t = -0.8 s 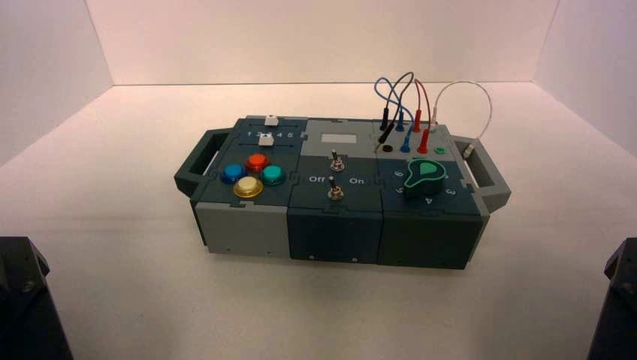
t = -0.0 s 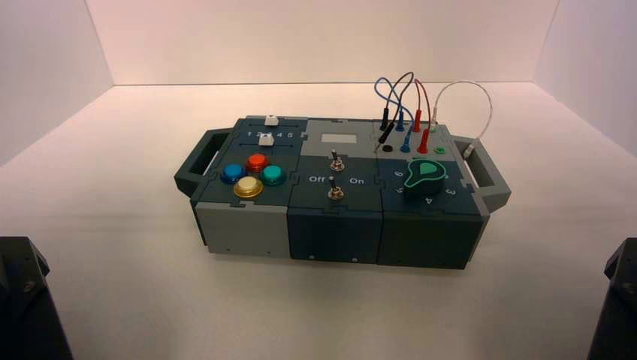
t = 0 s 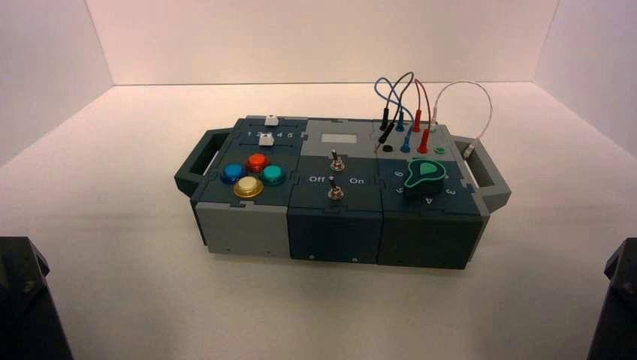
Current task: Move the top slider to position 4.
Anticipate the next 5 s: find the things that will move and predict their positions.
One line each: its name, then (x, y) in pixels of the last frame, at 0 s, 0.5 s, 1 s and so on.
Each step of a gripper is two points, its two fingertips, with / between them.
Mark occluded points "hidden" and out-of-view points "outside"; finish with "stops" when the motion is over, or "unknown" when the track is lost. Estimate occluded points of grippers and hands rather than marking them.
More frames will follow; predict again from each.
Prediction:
robot's left gripper: outside outside outside outside (105, 14)/(105, 14) (183, 58)/(183, 58) (238, 85)/(238, 85) (252, 105)/(252, 105) (266, 113)/(266, 113) (272, 111)/(272, 111) (276, 112)/(276, 112)
robot's right gripper: outside outside outside outside (371, 28)/(371, 28) (360, 40)/(360, 40) stops

